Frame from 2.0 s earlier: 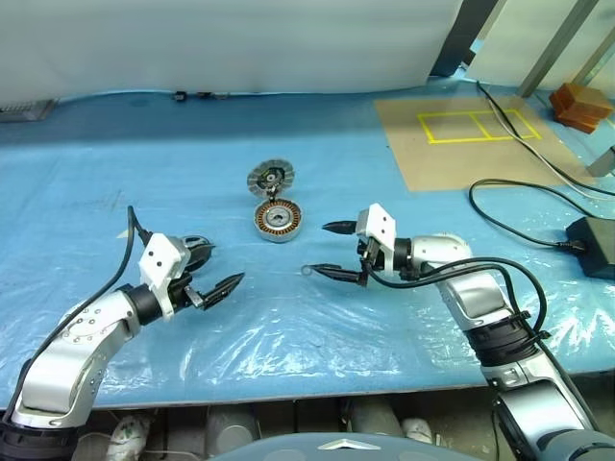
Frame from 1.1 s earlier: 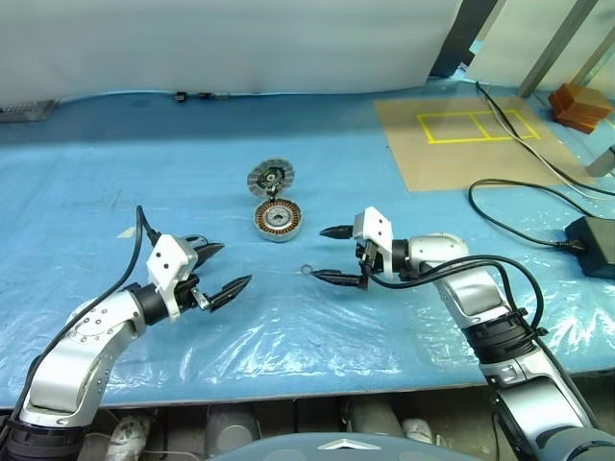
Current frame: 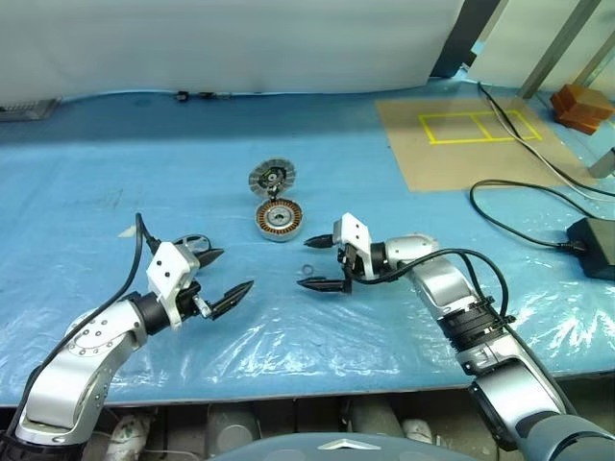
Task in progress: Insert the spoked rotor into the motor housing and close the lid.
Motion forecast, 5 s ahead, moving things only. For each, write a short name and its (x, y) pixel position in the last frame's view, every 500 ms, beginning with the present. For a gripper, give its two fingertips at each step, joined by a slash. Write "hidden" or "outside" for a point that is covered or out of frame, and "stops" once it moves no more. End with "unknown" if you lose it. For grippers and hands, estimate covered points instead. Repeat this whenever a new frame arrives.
small metal ring: (307, 270) (307, 270) (308, 264) (307, 264) (283, 222) (291, 229) (305, 241) hidden hidden (314, 248) (314, 248)
right gripper: (304, 243)/(296, 281) (301, 253)/(295, 290) (307, 257)/(305, 270) (307, 257)/(304, 270) (283, 216)/(279, 228) (289, 221)/(287, 235) (302, 230)/(299, 247) (302, 223)/(297, 244) (283, 212)/(285, 237) (267, 202)/(274, 231) (270, 209)/(276, 238)

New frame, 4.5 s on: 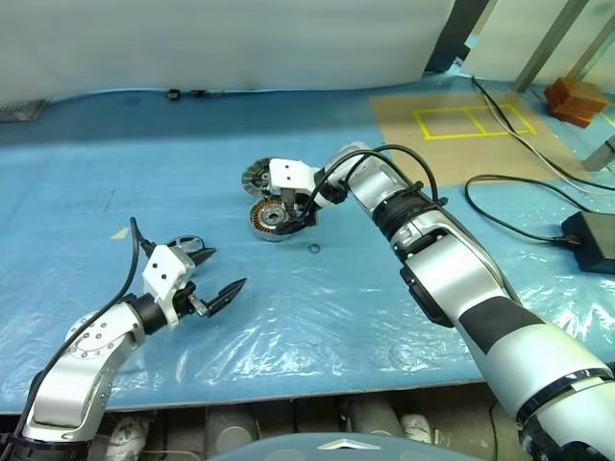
motor housing with copper coils: (273, 219) (273, 219) (273, 219) (274, 230) (273, 246) (273, 262) (273, 265) (279, 267) (273, 267) stops
round finned motor lid: (265, 178) (266, 177) (266, 177) (265, 188) (267, 200) (269, 212) hidden (275, 221) (265, 222) stops
spoked rotor: (182, 255) (182, 255) (182, 255) (183, 254) (185, 254) (187, 254) (187, 254) (194, 251) (187, 254) stops
left gripper: (217, 249)/(247, 278) (221, 250)/(251, 278) (225, 250)/(256, 278) (227, 246)/(257, 274) (227, 242)/(257, 271) (228, 237)/(257, 267) (229, 237)/(257, 267) (229, 239)/(258, 269) (233, 246)/(260, 279) stops
right gripper: (267, 202)/(274, 231) (270, 209)/(276, 238) (273, 216)/(278, 245) (270, 227)/(276, 251) (264, 241)/(272, 266) (258, 255)/(268, 281) (264, 262)/(262, 293) (302, 242)/(300, 274) (328, 218)/(313, 243) (323, 240)/(310, 268) (321, 239)/(308, 267)

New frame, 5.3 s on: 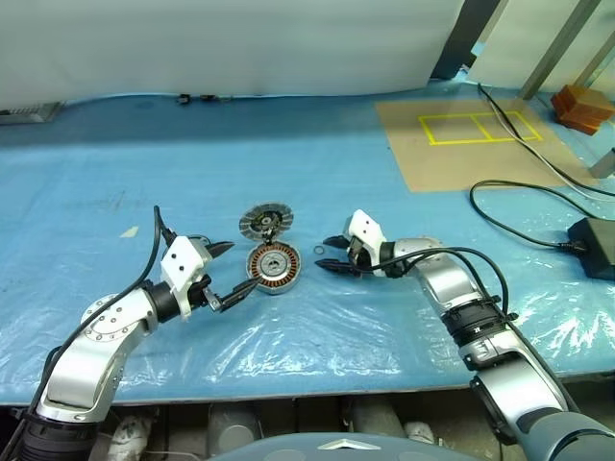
small metal ring: (318, 250) (311, 243) (311, 243) (311, 242) (311, 241) (309, 242) (286, 254) (274, 262) stops
left gripper: (234, 243)/(263, 277) (234, 240)/(262, 274) (235, 239)/(262, 273) (235, 239)/(261, 273) (235, 239)/(261, 274) (236, 243)/(263, 277) (237, 252)/(261, 290) (238, 256)/(262, 295) (237, 254)/(261, 293) stops
right gripper: (322, 242)/(314, 262) (321, 249)/(320, 253) (317, 239)/(312, 251) (315, 233)/(307, 249) (313, 235)/(308, 246) (311, 237)/(307, 247) (285, 248)/(284, 260) (274, 255)/(274, 267) stops

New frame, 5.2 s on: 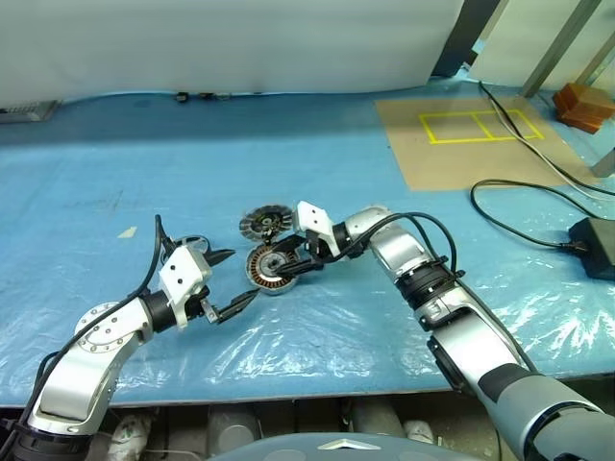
right gripper: (272, 249)/(275, 272) (270, 253)/(270, 263) (268, 257)/(267, 262) (264, 250)/(263, 255) (269, 252)/(268, 256) (270, 261)/(269, 266) (260, 247)/(260, 252) (266, 255)/(266, 260) (264, 263)/(264, 268) (257, 250)/(257, 255) (262, 262)/(262, 266)

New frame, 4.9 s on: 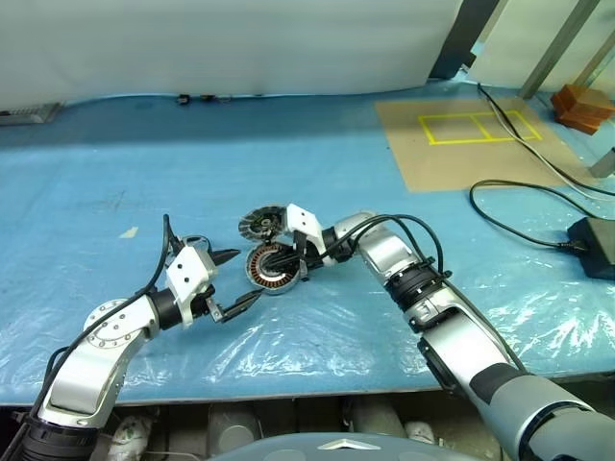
left gripper: (241, 251)/(264, 289) (243, 250)/(265, 289) (243, 251)/(265, 289) (242, 251)/(266, 289) (243, 250)/(265, 289) (218, 246)/(244, 283) (195, 228)/(215, 266) (186, 218)/(194, 255) (187, 221)/(190, 254) (191, 227)/(189, 257) (193, 235)/(189, 264)
right gripper: (262, 261)/(262, 266) (262, 263)/(262, 268) (256, 244)/(256, 248) (264, 260)/(264, 265) (264, 262)/(264, 267) (275, 251)/(275, 255) (301, 255)/(300, 259) (314, 267)/(314, 270) (319, 270)/(318, 274) stops

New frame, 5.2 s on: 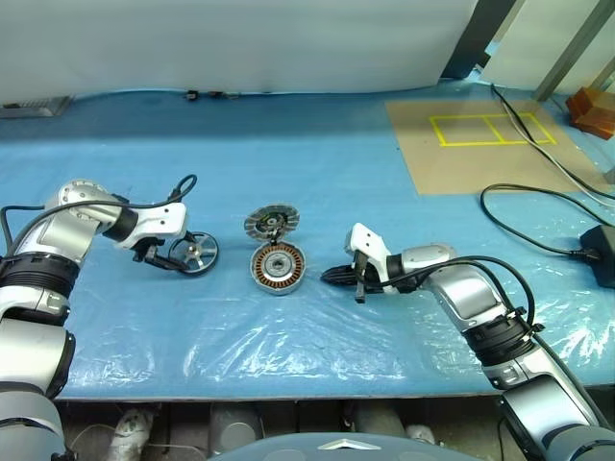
spoked rotor: (193, 254) (190, 265) (194, 269) (217, 266) (248, 260) (278, 255) (279, 255) (283, 259) stops
left gripper: (194, 239)/(188, 268) (192, 250)/(184, 279) (194, 256)/(193, 278) (215, 254)/(217, 275) (243, 249)/(246, 268) (271, 244)/(276, 262) (273, 245)/(277, 263) (274, 242)/(278, 270) (267, 237)/(274, 272) (249, 230)/(261, 261) (231, 223)/(249, 250)
right gripper: (321, 275)/(321, 279) (322, 275)/(322, 279) (323, 274)/(322, 278) (324, 268)/(323, 272) (325, 261)/(324, 265) (326, 254)/(325, 257) (323, 266)/(322, 271) (325, 262)/(324, 266) (320, 258)/(319, 262) (302, 256)/(302, 261) (285, 254)/(285, 259)

